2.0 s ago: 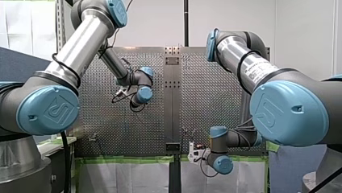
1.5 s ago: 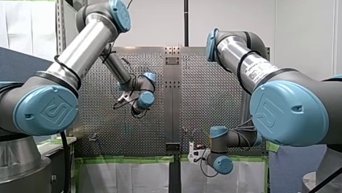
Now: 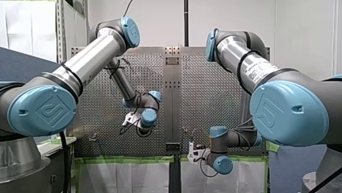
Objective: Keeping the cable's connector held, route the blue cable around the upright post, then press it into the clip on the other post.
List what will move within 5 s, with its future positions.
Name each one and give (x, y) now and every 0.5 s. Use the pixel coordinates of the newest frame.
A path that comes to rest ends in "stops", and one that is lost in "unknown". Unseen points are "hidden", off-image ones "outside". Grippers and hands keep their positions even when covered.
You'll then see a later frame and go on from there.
thin blue cable: (116, 133) (119, 133) (121, 133) (123, 134) (125, 136) (127, 136) stops
robot's left gripper: (145, 130) (151, 132) (157, 129) (158, 138) (164, 144) (173, 146) (179, 147) (178, 146) (181, 145) (180, 145) (174, 148)

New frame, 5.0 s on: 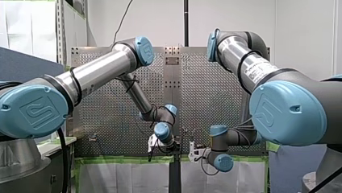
robot's left gripper: (174, 148) (169, 143) (168, 145) (171, 142) (177, 138) (177, 136) (178, 136) (177, 137) (178, 137) stops
robot's right gripper: (201, 150) (205, 147) (211, 142) (220, 142) (218, 139) (219, 137) (218, 136) (218, 135) (218, 134) (218, 132) (218, 135)

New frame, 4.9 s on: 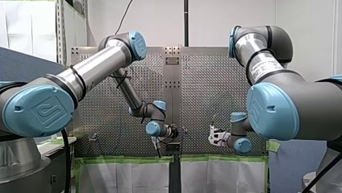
thin blue cable: (130, 135) (130, 136) (129, 136) (129, 137) (131, 144) (133, 151) (135, 158) (136, 168) (137, 168) (139, 168) (142, 168)
robot's left gripper: (178, 133) (178, 137) (178, 132) (175, 132) (173, 131) (170, 130) (171, 131) (170, 136) (173, 140) (174, 136) (181, 134)

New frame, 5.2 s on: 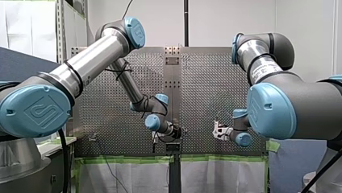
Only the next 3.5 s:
robot's left gripper: (182, 134) (181, 135) (176, 127) (168, 119) (158, 117) (151, 112) (146, 111) (146, 111)

